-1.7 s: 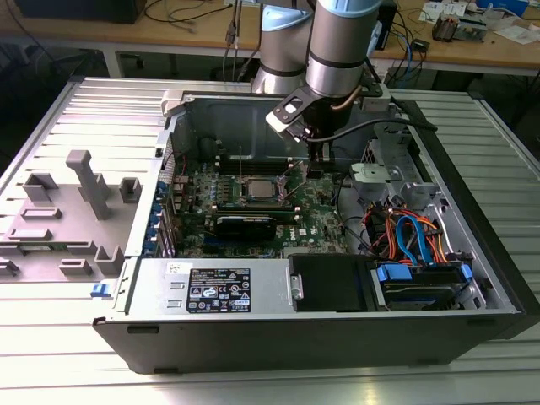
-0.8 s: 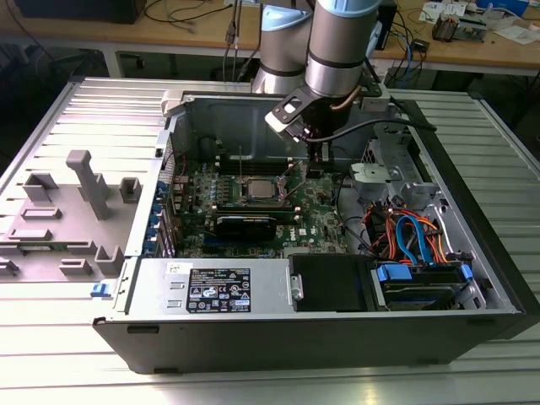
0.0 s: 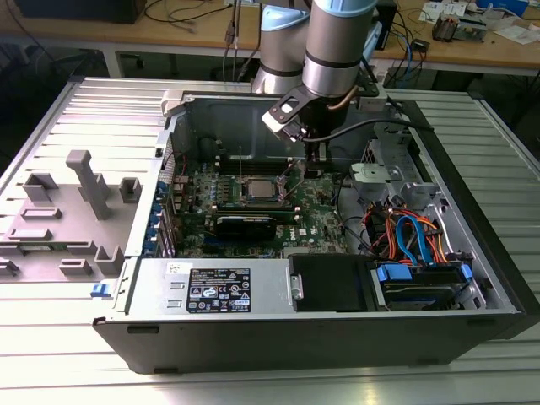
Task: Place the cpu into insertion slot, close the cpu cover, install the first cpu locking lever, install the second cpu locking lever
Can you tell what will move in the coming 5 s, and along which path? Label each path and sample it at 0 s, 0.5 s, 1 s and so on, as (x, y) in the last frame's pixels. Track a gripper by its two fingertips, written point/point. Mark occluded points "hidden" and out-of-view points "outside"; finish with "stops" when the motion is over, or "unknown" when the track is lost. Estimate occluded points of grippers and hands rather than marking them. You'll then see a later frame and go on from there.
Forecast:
metal CPU socket cover: (293, 179) (293, 179) (292, 178) (292, 178) (292, 178) (286, 176) (283, 175) (283, 175) (279, 177) (273, 182) (266, 186)
gripper: (310, 177)/(310, 176) (309, 176)/(309, 176) (309, 176)/(309, 176) (309, 176)/(309, 176) (309, 176)/(309, 176) (298, 174)/(298, 174) (293, 174)/(293, 174) (293, 174)/(293, 174) (292, 174)/(292, 174) (292, 175)/(292, 174) (288, 175)/(288, 175)

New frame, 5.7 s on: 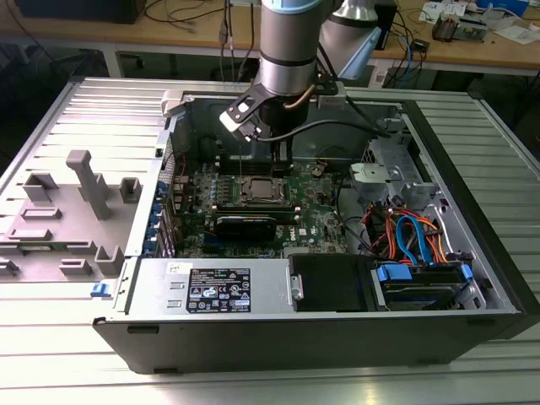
gripper: (280, 176)/(280, 176) (271, 178)/(271, 178) (265, 180)/(265, 180) (262, 181)/(262, 181) (256, 182)/(256, 182) (252, 185)/(252, 185) (249, 189)/(249, 188) (249, 189)/(249, 189) (252, 188)/(252, 188) (260, 188)/(260, 188) (263, 188)/(263, 188)

